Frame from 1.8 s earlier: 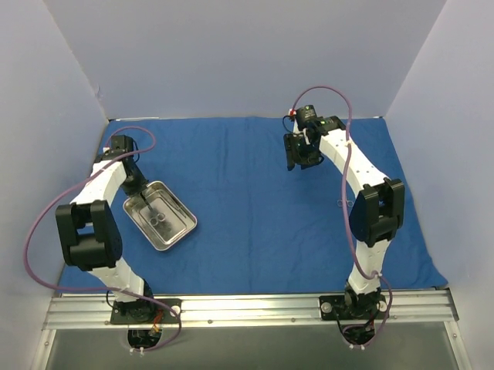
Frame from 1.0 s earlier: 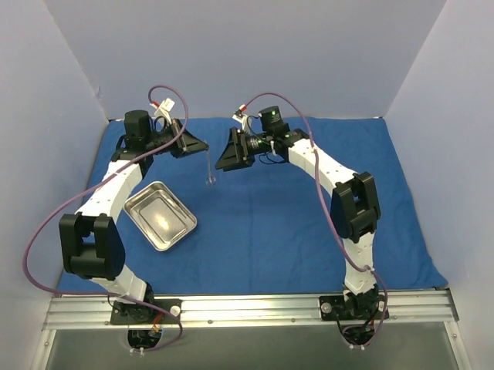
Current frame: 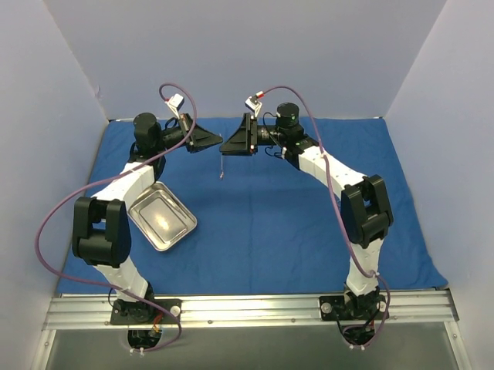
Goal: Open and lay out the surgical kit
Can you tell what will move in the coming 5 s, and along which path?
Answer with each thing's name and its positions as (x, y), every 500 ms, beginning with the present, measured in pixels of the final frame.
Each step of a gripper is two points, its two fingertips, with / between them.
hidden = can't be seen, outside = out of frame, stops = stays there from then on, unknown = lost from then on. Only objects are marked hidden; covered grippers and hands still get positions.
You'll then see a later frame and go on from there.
steel scissors: (222, 158) (222, 157) (228, 156) (306, 178) (328, 193) stops
left gripper: (222, 141)/(222, 139) (222, 139)/(223, 136) (212, 146)/(217, 135) (164, 178)/(185, 167) (161, 189)/(184, 179) (159, 192)/(180, 182) (157, 195)/(176, 185) (158, 201)/(172, 190) (170, 215)/(179, 209) (174, 221)/(182, 215) (178, 221)/(184, 216)
right gripper: (219, 150)/(222, 154) (219, 151)/(221, 154) (224, 155)/(226, 157) (303, 174)/(306, 174) (325, 185)/(328, 185) (318, 181)/(326, 181) (310, 178)/(323, 177) (300, 172)/(318, 171) (294, 174)/(310, 173) (291, 178)/(307, 177) (291, 180)/(307, 179)

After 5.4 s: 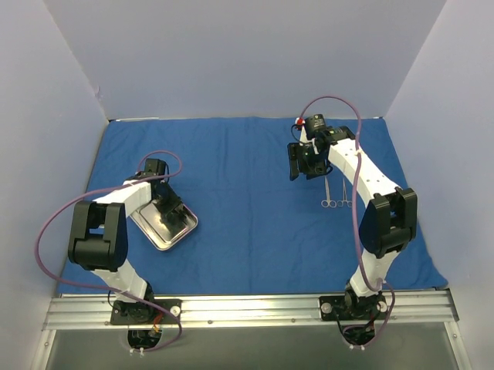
wide steel tweezers: (175, 210) (175, 210) (174, 211) (196, 180) (208, 164) (213, 159) (219, 154) (221, 153) (222, 154) (249, 152) (288, 178)
left gripper: (180, 221)/(184, 217) (181, 218)/(183, 216) (171, 217)/(174, 215) (197, 191)/(198, 189) (210, 178)/(211, 175) (215, 173)/(215, 171) (219, 169)/(220, 166) (222, 167)/(222, 165) (222, 169)/(223, 165) (203, 178)/(210, 170) (182, 187)/(195, 179)
right gripper: (291, 180)/(307, 179) (291, 181)/(307, 180) (290, 177)/(306, 177) (253, 169)/(264, 171) (234, 163)/(242, 167) (229, 159)/(236, 163) (224, 155)/(229, 160) (220, 156)/(223, 159) (218, 158)/(220, 161) (246, 157)/(247, 159) (286, 182)/(289, 183)

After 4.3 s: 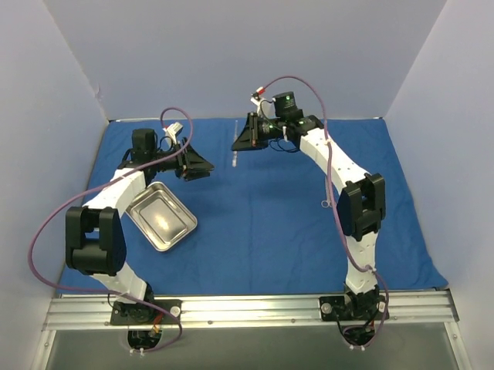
wide steel tweezers: (235, 143) (275, 169) (307, 190) stops
slim steel tweezers: (147, 224) (147, 224) (147, 224) (147, 224) (147, 224) (147, 224) (147, 223) (152, 215) (192, 181) (217, 180) (236, 179)
left gripper: (210, 175)/(215, 166) (189, 184)/(200, 176) (172, 192)/(188, 184) (165, 197)/(184, 187) (152, 207)/(169, 196) (147, 215)/(158, 208) (142, 222)/(149, 218) (147, 211)/(149, 209) (192, 177)/(193, 175) (217, 173)/(218, 171) (237, 170)/(238, 168)
right gripper: (232, 148)/(233, 150) (272, 174)/(274, 175) (306, 195)/(309, 195) (308, 195)/(313, 195) (300, 190)/(314, 188) (287, 187)/(301, 186) (276, 185)/(290, 183) (277, 179)/(291, 178) (257, 156)/(269, 157) (241, 158)/(250, 160) (230, 159)/(235, 162)

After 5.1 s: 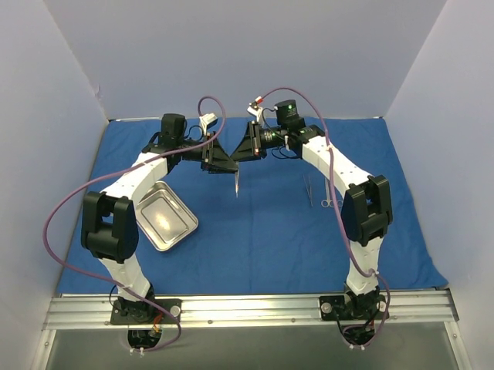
slim steel tweezers: (237, 179) (240, 163) (241, 155) (241, 161) (240, 166) hidden hidden hidden hidden hidden hidden
left gripper: (238, 170)/(239, 167) (238, 174)/(241, 168) (238, 178)/(242, 171) (238, 184)/(240, 179) (237, 191)/(238, 188) (241, 202)/(242, 199) (241, 206)/(242, 203) (237, 208)/(242, 200) (222, 201)/(228, 185) (201, 190)/(204, 172) (189, 197)/(201, 180)
right gripper: (231, 158)/(235, 161) (235, 146)/(238, 149) (240, 143)/(245, 148) (243, 160)/(259, 171) (247, 173)/(271, 192) (254, 164)/(261, 205) (247, 173)/(253, 213) (241, 188)/(247, 212) (254, 185)/(258, 194) (275, 174)/(279, 177) (289, 186)/(292, 187)

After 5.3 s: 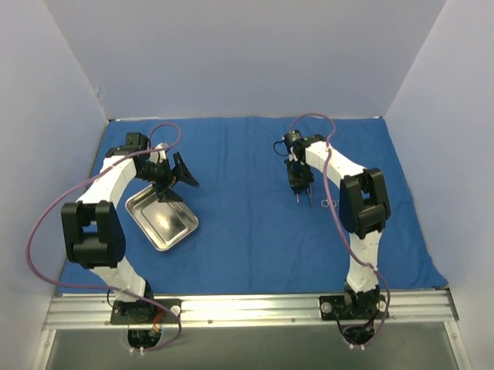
left gripper: (183, 200)/(199, 185) (175, 203)/(193, 190) (164, 206)/(186, 193) (161, 202)/(174, 195) (160, 202)/(169, 196) (160, 202)/(168, 196) (158, 200)/(167, 194) (161, 200)/(168, 195) (165, 199)/(170, 195) (165, 197)/(168, 196) (164, 195)/(167, 193)
right gripper: (296, 193)/(299, 193) (294, 195)/(299, 195) (289, 189)/(303, 188) (290, 177)/(303, 176) (294, 181)/(308, 180) (295, 184)/(308, 183) (296, 186)/(309, 185) (296, 186)/(309, 185) (295, 186)/(309, 185) (295, 185)/(308, 184) (291, 182)/(304, 182)

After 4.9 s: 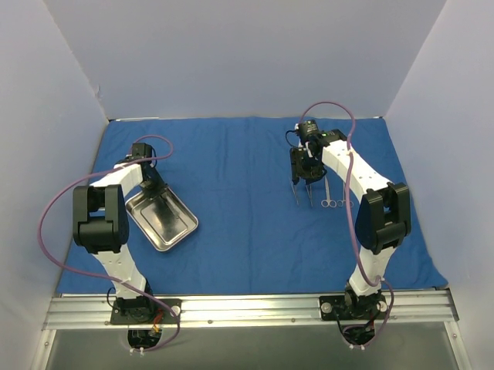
steel scalpel handle: (170, 203) (178, 191) (197, 182) (213, 177) (217, 176) (225, 178) (253, 185) (282, 193) stops
left gripper: (163, 197)/(165, 196) (174, 179)/(175, 177) (194, 169)/(195, 167) (211, 163)/(212, 161) (215, 162)/(216, 160) (214, 164)/(217, 160) (200, 166)/(211, 160) (186, 169)/(206, 159) (184, 171)/(205, 162) stops
right gripper: (295, 184)/(308, 184) (264, 168)/(279, 167) (227, 177)/(241, 173) (215, 182)/(227, 179) (217, 184)/(225, 182) (223, 185)/(226, 186) (252, 193)/(255, 193) (281, 201)/(284, 201) (281, 202)/(284, 202) (279, 203)/(285, 203) (276, 200)/(289, 200)

